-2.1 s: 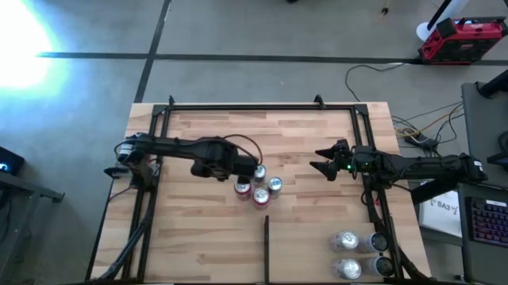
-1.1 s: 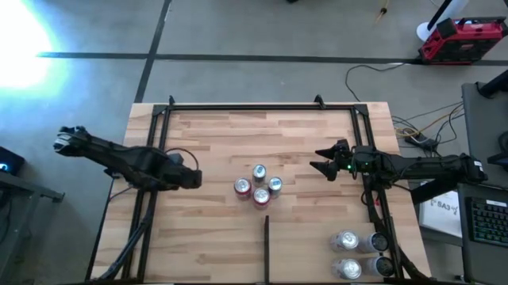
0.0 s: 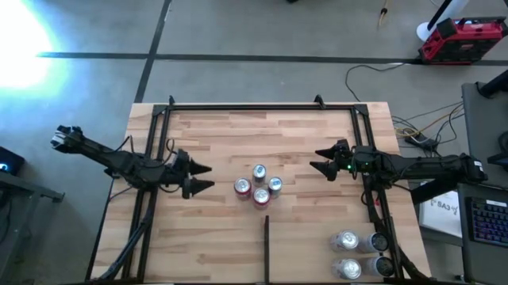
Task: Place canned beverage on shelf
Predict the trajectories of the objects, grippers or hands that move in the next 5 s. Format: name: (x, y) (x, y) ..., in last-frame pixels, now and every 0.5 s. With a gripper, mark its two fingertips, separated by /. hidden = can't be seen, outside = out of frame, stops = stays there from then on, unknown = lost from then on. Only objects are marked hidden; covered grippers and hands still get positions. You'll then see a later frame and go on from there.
robot's left gripper: (212, 169)/(215, 182) (203, 160)/(201, 179) (195, 156)/(196, 179) stops
robot's right gripper: (309, 163)/(314, 152) (309, 163)/(314, 152) (309, 163)/(314, 152) (309, 163)/(314, 152) (309, 163)/(314, 152) (309, 162)/(315, 151) (314, 144)/(326, 137) (315, 145)/(327, 140) (315, 157)/(332, 159) (303, 175)/(324, 175) (287, 187)/(308, 181)

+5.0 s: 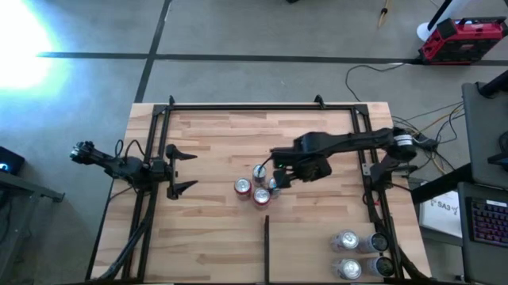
slim silver can: (275, 188) (275, 188) (275, 188) (275, 188) (275, 188) (275, 188) (278, 188) (282, 190) (297, 198) (310, 210) hidden
robot's right gripper: (287, 187)/(308, 181) (273, 189)/(293, 180) (268, 192)/(287, 181) (266, 189)/(285, 179) (264, 186)/(284, 178) (264, 185)/(285, 178) (269, 185)/(284, 182) (276, 187)/(289, 185) (295, 193)/(308, 193) (305, 219)/(319, 219) (316, 238)/(330, 236)

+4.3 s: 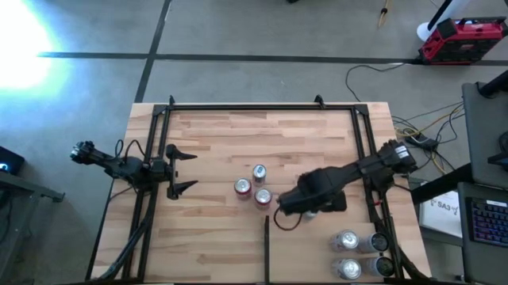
slim silver can: (310, 210) hidden hidden hidden hidden hidden hidden hidden hidden (324, 268) (324, 268)
robot's right gripper: (304, 209)/(318, 209) (313, 233)/(327, 231) (316, 248)/(330, 245) (315, 258)/(329, 254) (316, 263)/(331, 261) (317, 267)/(332, 265) (317, 266)/(332, 265) (316, 268)/(335, 267) (315, 261)/(334, 260) (293, 228)/(310, 226) (270, 183)/(284, 177)

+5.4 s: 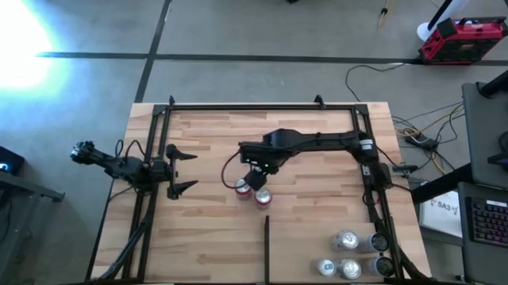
slim silver can: (260, 175) (260, 175) (260, 175) (268, 175) (279, 179) (291, 187) (302, 202) hidden hidden hidden hidden
robot's right gripper: (258, 180)/(268, 170) (255, 179)/(263, 168) (252, 176)/(262, 166) (254, 174)/(264, 168) (269, 171)/(282, 173) (285, 178)/(298, 183) (297, 194)/(311, 198) (311, 214)/(326, 215) (320, 233)/(335, 233) (320, 238)/(335, 239) (319, 241)/(334, 242)

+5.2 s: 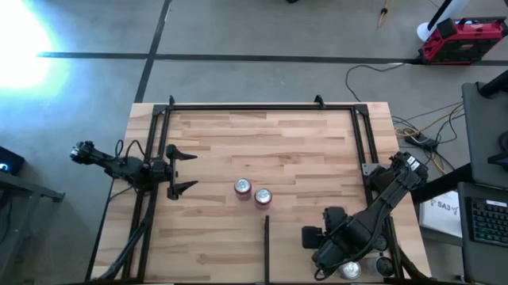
robot's right gripper: (319, 241)/(334, 241) (317, 240)/(332, 240) (317, 241)/(334, 242) (317, 238)/(339, 238) (298, 217)/(317, 208) (267, 196)/(286, 188) (255, 201)/(271, 191) (254, 204)/(270, 193) (253, 202)/(269, 194) (260, 198)/(274, 194) (275, 198)/(292, 194)

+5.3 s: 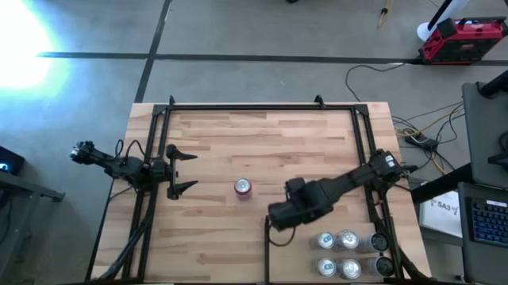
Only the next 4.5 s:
robot's right gripper: (286, 212)/(303, 209) (291, 243)/(307, 237) (288, 263)/(304, 254) (287, 267)/(302, 257) (286, 269)/(300, 258) (285, 270)/(298, 259) stops

